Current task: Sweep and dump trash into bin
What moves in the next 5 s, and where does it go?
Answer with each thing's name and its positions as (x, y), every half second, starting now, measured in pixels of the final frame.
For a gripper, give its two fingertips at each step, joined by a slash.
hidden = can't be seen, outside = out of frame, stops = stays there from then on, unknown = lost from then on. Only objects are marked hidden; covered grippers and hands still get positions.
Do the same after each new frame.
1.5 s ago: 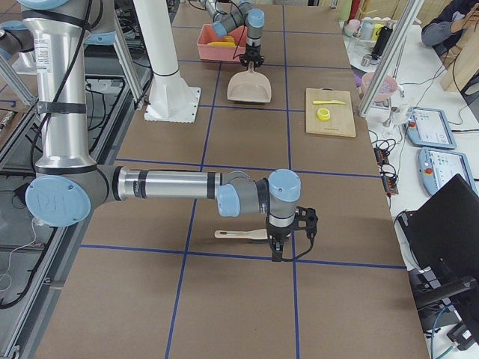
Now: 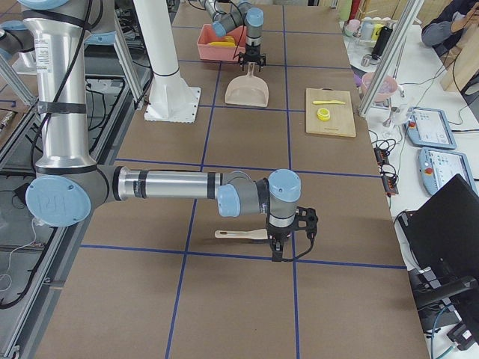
robot's left gripper: (260, 74)/(244, 73) (270, 61)/(255, 64) (285, 38)/(274, 46) (287, 14)/(281, 23) (273, 4)/(271, 11) outside/(264, 5) (263, 2)/(263, 8) (264, 3)/(264, 8) (265, 2)/(265, 7) (270, 2)/(270, 7) (270, 2)/(270, 7)

